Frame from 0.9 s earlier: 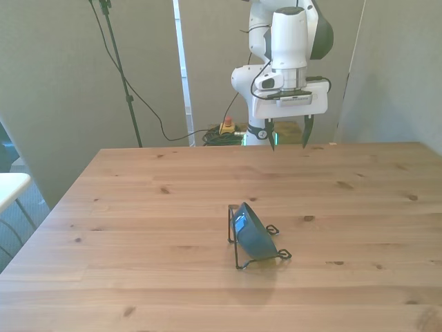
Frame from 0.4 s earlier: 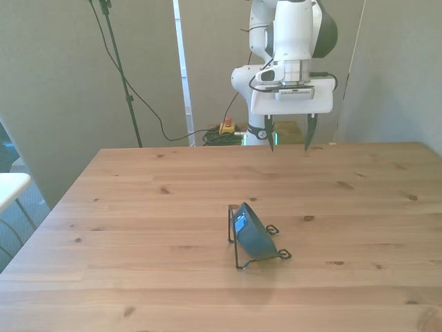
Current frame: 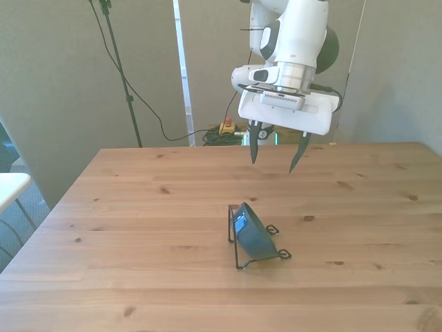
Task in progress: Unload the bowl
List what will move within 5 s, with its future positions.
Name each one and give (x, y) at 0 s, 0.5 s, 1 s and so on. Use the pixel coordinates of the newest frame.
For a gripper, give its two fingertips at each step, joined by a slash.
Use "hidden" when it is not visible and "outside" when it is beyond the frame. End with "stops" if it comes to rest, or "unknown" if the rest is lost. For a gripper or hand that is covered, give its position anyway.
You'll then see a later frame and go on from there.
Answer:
blue bowl: (253, 233) (253, 233) (253, 233) (253, 233) (254, 232) (257, 227) (256, 226) (263, 215) (316, 185) (320, 160) (305, 166)
gripper: (255, 161)/(288, 170) (240, 186)/(275, 199) (228, 199)/(261, 215) (220, 201)/(251, 218) (221, 202)/(244, 215) (225, 210)/(235, 217) (232, 214)/(233, 214) (237, 203)/(237, 203) (296, 176)/(296, 176) (296, 161)/(296, 161) (277, 166)/(277, 166)

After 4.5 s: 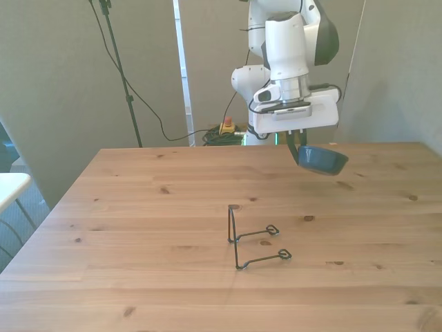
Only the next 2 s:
blue bowl: (322, 160) (307, 166) (291, 171) (285, 174) (285, 175)
gripper: (298, 161)/(298, 161) (278, 166)/(278, 166) (269, 174)/(269, 174) (265, 176)/(269, 175) (263, 161)/(278, 158)

